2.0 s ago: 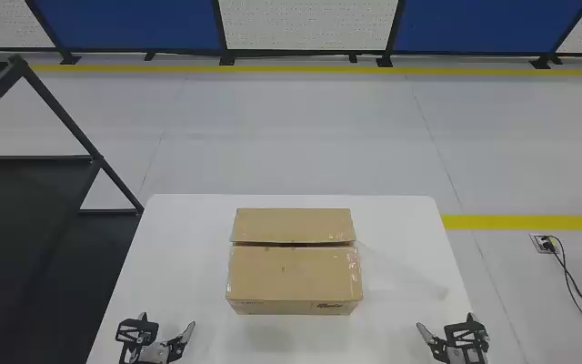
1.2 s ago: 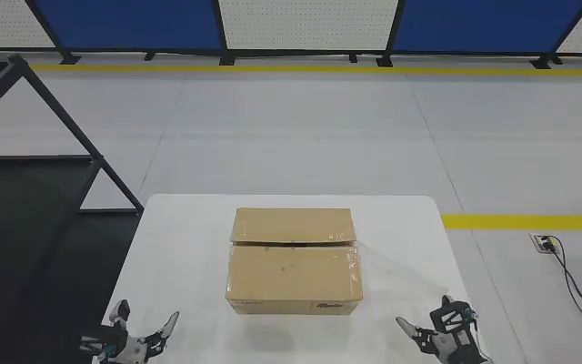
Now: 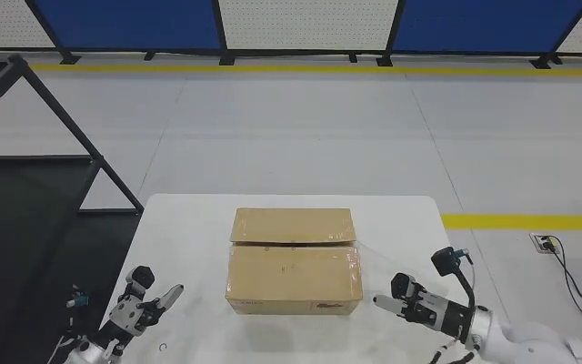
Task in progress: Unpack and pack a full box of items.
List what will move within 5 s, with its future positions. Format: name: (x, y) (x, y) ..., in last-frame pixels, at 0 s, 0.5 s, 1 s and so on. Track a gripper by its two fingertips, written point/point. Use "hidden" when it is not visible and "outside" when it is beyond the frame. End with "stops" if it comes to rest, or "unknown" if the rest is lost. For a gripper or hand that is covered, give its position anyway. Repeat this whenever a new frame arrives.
robot's left gripper: (143, 268)/(182, 289) (160, 271)/(192, 289) (188, 262)/(201, 272) (201, 262)/(204, 262) (203, 262)/(205, 266) (208, 267)/(200, 269) (206, 265)/(197, 260) (210, 261)/(212, 246) (224, 271)/(228, 259) (229, 275)/(234, 265) (222, 271)/(223, 261)
robot's right gripper: (375, 301)/(395, 281) (368, 291)/(382, 280) (366, 250)/(372, 257) (359, 250)/(365, 257) (368, 254)/(356, 260) (378, 309)/(356, 290) outside/(352, 328) outside/(348, 342) outside/(348, 339) outside/(346, 341) outside/(344, 346)

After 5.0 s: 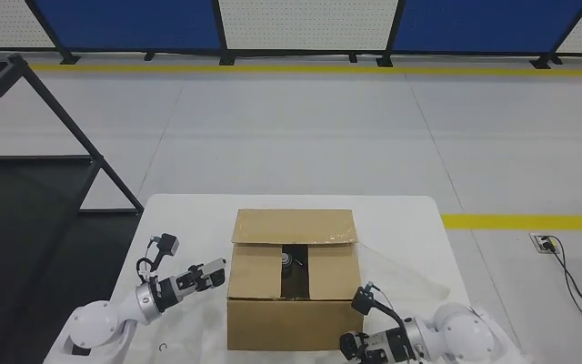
robot's left gripper: (222, 271)/(223, 261) (216, 269)/(216, 259) (216, 269)/(216, 259) (216, 269)/(216, 259) (223, 259)/(220, 258) stops
robot's right gripper: outside/(344, 346) outside/(346, 340) (354, 336)/(356, 302) (344, 270)/(350, 269) (343, 229)/(350, 254) (337, 208)/(344, 238) (326, 170)/(336, 197) (325, 171)/(336, 199) (318, 146)/(328, 184) (309, 148)/(323, 186) (302, 160)/(322, 197)

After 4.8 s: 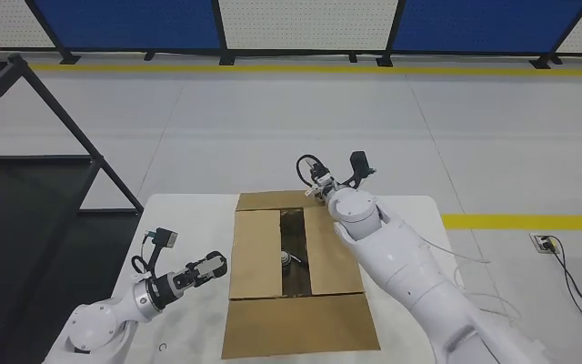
robot's left gripper: (224, 259)/(220, 260) (224, 259)/(220, 260) (224, 259)/(220, 260) (224, 259)/(220, 260) (222, 258)/(218, 258) (201, 259)/(192, 256) (205, 261)/(199, 257) (200, 255)/(189, 252) (200, 255)/(189, 252) (196, 257)/(188, 255) (165, 262)/(146, 263)
robot's right gripper: (306, 154)/(323, 192) (301, 162)/(322, 198) (298, 144)/(311, 181) (288, 164)/(299, 192) (290, 174)/(303, 201) (294, 200)/(310, 218) (278, 226)/(303, 234) (261, 255)/(292, 259) (252, 250)/(273, 258) (223, 239)/(241, 248) (184, 239)/(212, 244)

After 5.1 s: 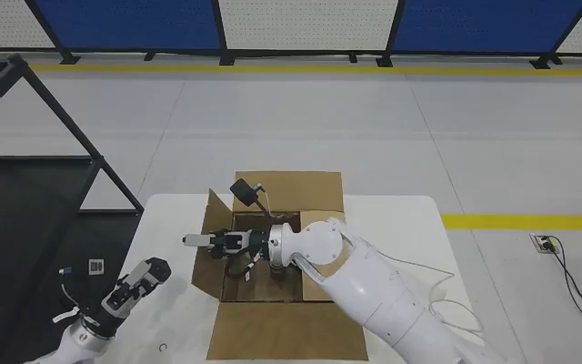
robot's left gripper: (164, 262)/(145, 263) (160, 259)/(136, 256) (157, 266)/(113, 265) (176, 279)/(144, 265) (188, 279)/(169, 259) (206, 280)/(195, 258) (217, 280)/(209, 257) (202, 263)/(185, 246) (209, 245)/(202, 232) (252, 248)/(263, 234) (263, 251)/(277, 235)
robot's right gripper: (184, 239)/(213, 244) (177, 241)/(205, 250) (169, 247)/(200, 261) (174, 239)/(202, 257) (182, 215)/(200, 223) (261, 211)/(255, 209) (295, 233)/(282, 224) (302, 233)/(288, 225) (325, 243)/(309, 233) (361, 261)/(340, 251) (366, 264)/(346, 255)

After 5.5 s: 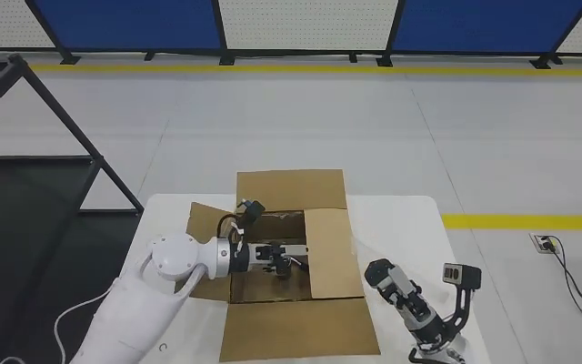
robot's left gripper: (285, 262)/(307, 249) (303, 257)/(328, 244) (307, 254)/(332, 241) (309, 254)/(334, 241) (311, 250)/(336, 239) (327, 231)/(354, 220) (354, 220)/(386, 208) (367, 220)/(401, 204) (352, 202)/(373, 188) (303, 202)/(303, 199) (273, 228)/(270, 237)
robot's right gripper: (394, 269)/(371, 263) (404, 270)/(400, 293) (399, 261)/(401, 294) (408, 246)/(406, 279) (434, 251)/(415, 276) (423, 287)/(387, 283) (399, 301)/(376, 285) (378, 264)/(380, 265) (390, 248)/(396, 264) (380, 238)/(390, 258) (390, 240)/(396, 263)

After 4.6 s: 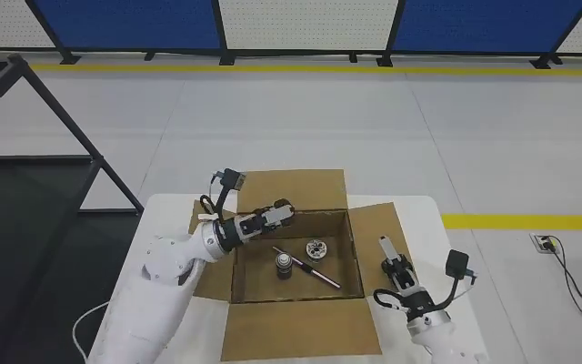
robot's left gripper: (292, 209)/(290, 210) (273, 228)/(270, 237) (235, 207)/(213, 211) (225, 209)/(200, 212) (212, 207)/(182, 207) (194, 209)/(159, 206) (187, 212)/(146, 206) (187, 215)/(140, 208) stops
robot's right gripper: (382, 237)/(392, 258) (386, 240)/(392, 262) (383, 242)/(390, 266) (355, 238)/(362, 248) (286, 240)/(313, 245) (273, 235)/(307, 247) (259, 254)/(307, 253) (253, 264)/(303, 255) (259, 263)/(304, 253) (264, 263)/(301, 255) (276, 253)/(290, 251)

